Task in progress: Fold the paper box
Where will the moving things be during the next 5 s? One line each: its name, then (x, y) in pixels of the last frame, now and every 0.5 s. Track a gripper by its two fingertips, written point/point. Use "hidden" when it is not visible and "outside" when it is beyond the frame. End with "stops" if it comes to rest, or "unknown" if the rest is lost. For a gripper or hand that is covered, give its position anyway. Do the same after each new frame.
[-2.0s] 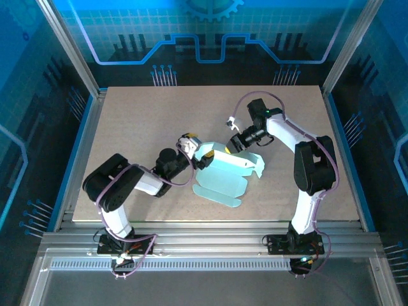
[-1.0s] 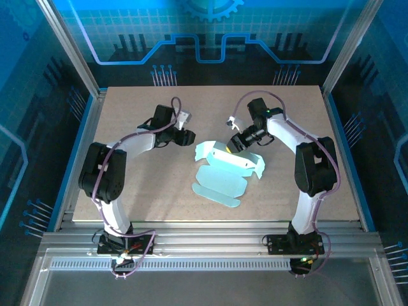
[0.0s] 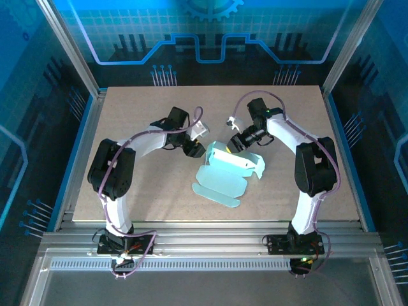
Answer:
light blue paper box: (228, 173) (228, 173) (228, 173) (227, 173) (226, 172) (225, 171) (223, 169) stops
robot's left gripper: (199, 145)/(204, 152) (203, 150)/(207, 155) (208, 154)/(210, 158) (207, 158)/(210, 161) (212, 155)/(214, 157) (213, 152)/(216, 156) (214, 151)/(217, 153) stops

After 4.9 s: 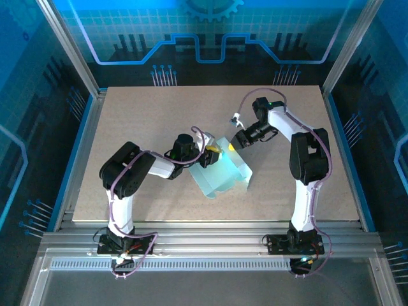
light blue paper box: (221, 167) (221, 168) (219, 168) (219, 168) (219, 168) (219, 168) (217, 168) (214, 167) (210, 167) (208, 167) (213, 157)
robot's left gripper: (216, 150)/(220, 153) (215, 150)/(219, 153) (210, 149)/(216, 156) (192, 133)/(197, 145) (202, 128)/(201, 142) (213, 135)/(210, 148) (216, 140)/(213, 149) (218, 142)/(217, 147) (220, 142)/(219, 145) (219, 143)/(218, 143) (218, 135)/(218, 135)
robot's right gripper: (230, 149)/(232, 148) (229, 149)/(232, 148) (229, 149)/(232, 148) (229, 149)/(232, 148) (229, 149)/(232, 148) (229, 150)/(232, 149) (229, 150)/(232, 149) (229, 150)/(231, 149) (228, 151)/(230, 150) (225, 150)/(228, 149) (228, 135)/(236, 133)

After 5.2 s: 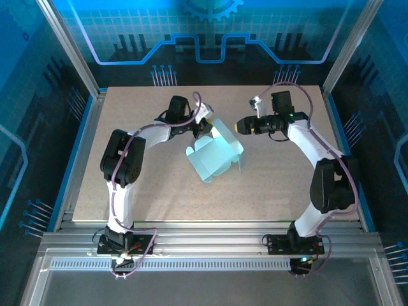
light blue paper box: (216, 150) (222, 133) (227, 113) (232, 94) (236, 77) (238, 71) (238, 71) (238, 72) (244, 72) (240, 99) (233, 132)
robot's left gripper: (214, 125)/(214, 126) (206, 114)/(207, 114) (195, 103)/(195, 103) (210, 101)/(210, 100) (215, 97)/(215, 97) (218, 96)/(217, 96) (219, 97)/(219, 97) (220, 103)/(218, 99) (204, 131)/(208, 123) (165, 135)/(178, 129) (174, 137)/(193, 135)
robot's right gripper: (236, 128)/(245, 126) (250, 119)/(260, 119) (263, 116)/(274, 119) (224, 117)/(233, 121) (225, 103)/(230, 110) (223, 95)/(225, 99) (224, 94)/(224, 95) (224, 95)/(224, 95) (240, 95)/(240, 95) (256, 124)/(256, 124) (257, 149)/(258, 149)

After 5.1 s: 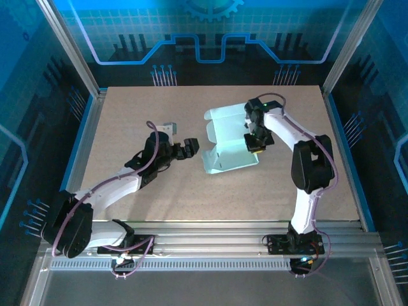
light blue paper box: (232, 139) (229, 143) (226, 145) (225, 146) (225, 146) (225, 146) (223, 145) (220, 143) stops
robot's left gripper: (177, 143)/(195, 141) (186, 168)/(201, 162) (199, 166)/(205, 163) (201, 169)/(202, 169) (206, 165)/(206, 165) (205, 166)/(205, 166) (202, 166)/(202, 166) (197, 166)/(198, 166) stops
robot's right gripper: (255, 152)/(255, 152) (250, 156)/(250, 156) (249, 156)/(249, 156) (248, 156)/(248, 156) (248, 157)/(248, 157) (248, 157)/(248, 157) (245, 156)/(246, 155) (241, 155)/(247, 153) (238, 156)/(244, 154) (237, 153)/(240, 153) (239, 153)/(239, 153)

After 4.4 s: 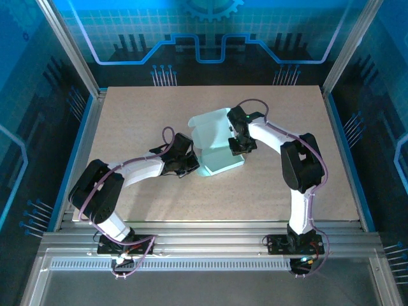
light blue paper box: (217, 143) (219, 142) (220, 141) (227, 138) (232, 133) (234, 128) (233, 124) (233, 120) (237, 123) (236, 123) (233, 123)
robot's left gripper: (196, 166)/(196, 166) (196, 166)/(196, 166) (195, 166)/(197, 165) (177, 154)/(193, 145) (169, 162)/(183, 150) (185, 149)/(192, 139) (191, 144)/(194, 135) (197, 143)/(199, 136) (188, 133)/(198, 130) (206, 135)/(215, 136) (208, 132)/(215, 133)
robot's right gripper: (236, 154)/(241, 153) (240, 153)/(240, 152) (239, 152)/(239, 152) (249, 151)/(249, 151) (252, 154)/(252, 154) (245, 144)/(245, 144) (243, 144)/(243, 144) (242, 143)/(242, 143) (257, 146)/(258, 146) (256, 140)/(256, 140) (255, 140)/(255, 140)

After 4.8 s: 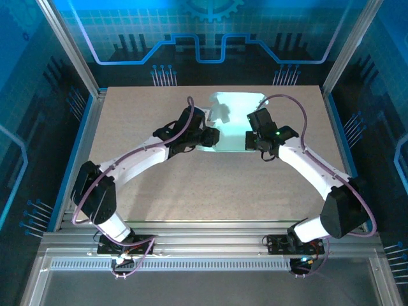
light blue paper box: (233, 123) (233, 124) (233, 125) (230, 124) (222, 123) (215, 124) (213, 124) (215, 123) (216, 121) stops
robot's left gripper: (209, 134)/(217, 135) (205, 131)/(214, 132) (204, 128)/(211, 129) (209, 132)/(209, 132) (205, 131)/(205, 131) (203, 131)/(203, 131) (202, 130)/(202, 130) (187, 139)/(199, 130) (183, 144)/(192, 138) (189, 146)/(192, 144) (190, 143)/(193, 140)
robot's right gripper: (255, 140)/(255, 140) (255, 140)/(255, 140) (254, 141)/(254, 141) (253, 141)/(253, 141) (244, 140)/(245, 140) (238, 141)/(238, 141) (236, 141)/(236, 141) (240, 137)/(240, 137) stops

